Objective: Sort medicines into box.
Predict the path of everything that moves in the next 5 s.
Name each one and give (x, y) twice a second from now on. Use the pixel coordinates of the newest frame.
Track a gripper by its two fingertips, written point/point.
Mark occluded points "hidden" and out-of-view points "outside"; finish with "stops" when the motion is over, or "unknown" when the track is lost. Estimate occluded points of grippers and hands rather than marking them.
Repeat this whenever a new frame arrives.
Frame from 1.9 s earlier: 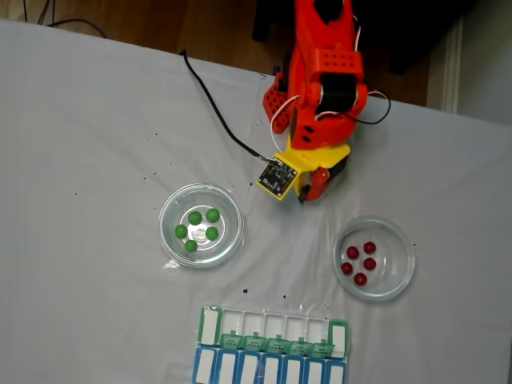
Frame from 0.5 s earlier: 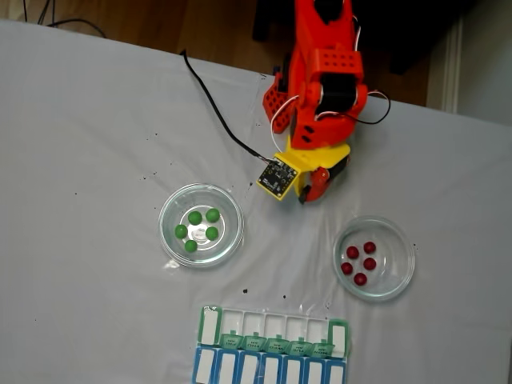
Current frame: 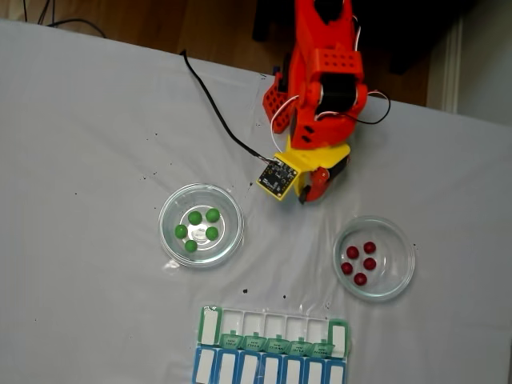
robot gripper: (302, 202)/(298, 196) (302, 202)/(298, 196) (303, 203)/(300, 197) (321, 212)/(318, 206) (339, 221)/(336, 215) (358, 230)/(354, 225) (373, 242)/(369, 236) (377, 254)/(370, 244) (381, 274)/(367, 250) (374, 273)/(363, 253) (367, 272)/(358, 256)

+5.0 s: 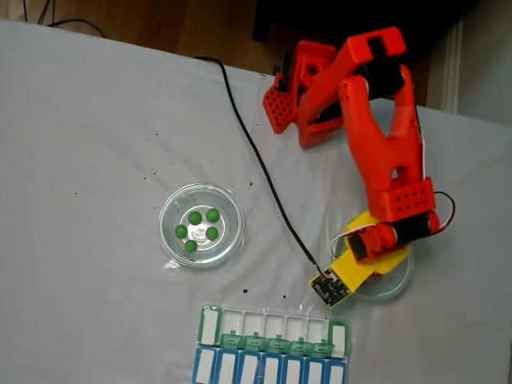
robot gripper: (367, 272)/(358, 256) (367, 270)/(358, 255) (367, 269)/(360, 255) (368, 267)/(362, 256) (367, 266)/(361, 255) (359, 271)/(353, 259) (340, 304)/(336, 291) (321, 337)/(319, 323) (322, 343)/(319, 324) (323, 350)/(319, 324) (324, 354)/(318, 324)

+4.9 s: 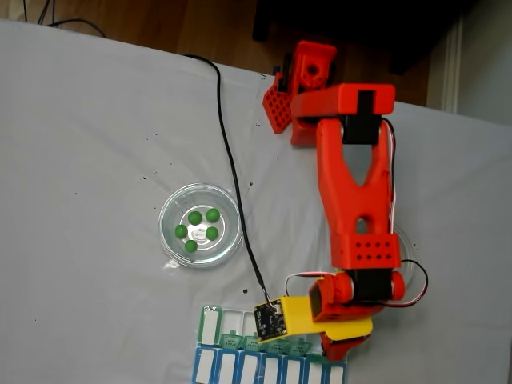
robot gripper: (324, 355)/(318, 324) (324, 351)/(318, 323) (324, 325)/(322, 316) (372, 286)/(369, 279) (375, 259)/(371, 251) (374, 257)/(370, 249) (374, 256)/(370, 248) (375, 257)/(370, 248) (378, 258)/(372, 249) (380, 264)/(371, 250) (381, 269)/(369, 251)

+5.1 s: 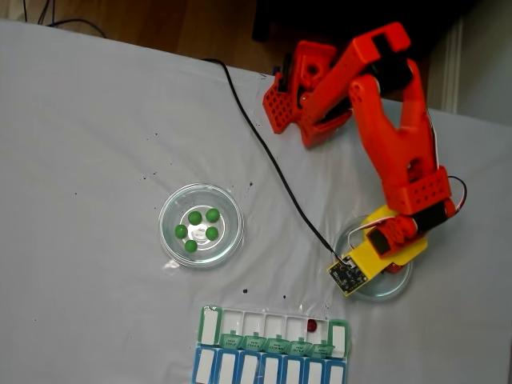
red pill: hidden hidden (356, 247) (353, 243) (348, 247) (345, 250) hidden (345, 250) (345, 252) hidden hidden
robot gripper: (381, 270)/(369, 251) (376, 263)/(369, 251) (375, 261)/(368, 250) (380, 272)/(359, 246) (372, 270)/(352, 247) (366, 271)/(347, 249) (368, 273)/(346, 252) (370, 274)/(346, 253) (364, 268)/(344, 252) (360, 266)/(344, 253) (359, 264)/(344, 253)

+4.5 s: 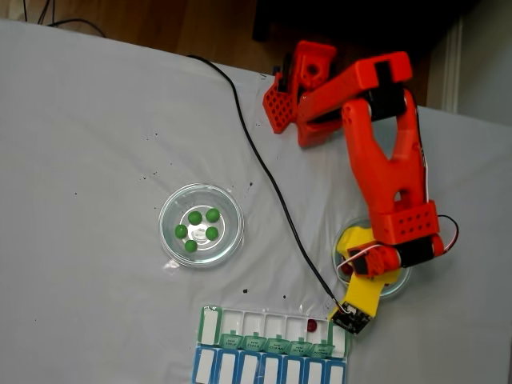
robot gripper: (360, 266)/(344, 253) (359, 264)/(344, 253) (358, 263)/(345, 253) (358, 262)/(345, 254) (370, 269)/(361, 258) (358, 286)/(353, 273) (308, 318)/(306, 304) (295, 334)/(293, 320) (291, 341)/(290, 327) (291, 343)/(291, 329) (296, 341)/(295, 328)

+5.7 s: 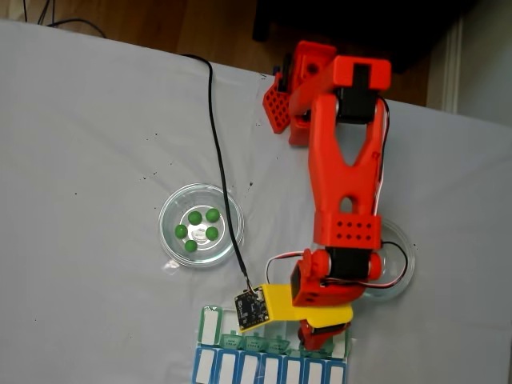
robot gripper: (301, 338)/(299, 324) (301, 340)/(299, 326) (300, 343)/(296, 326) (308, 335)/(305, 318) (342, 299)/(339, 288) (370, 263)/(367, 253) (372, 254)/(367, 243) (376, 255)/(368, 239) (380, 258)/(370, 238) stops

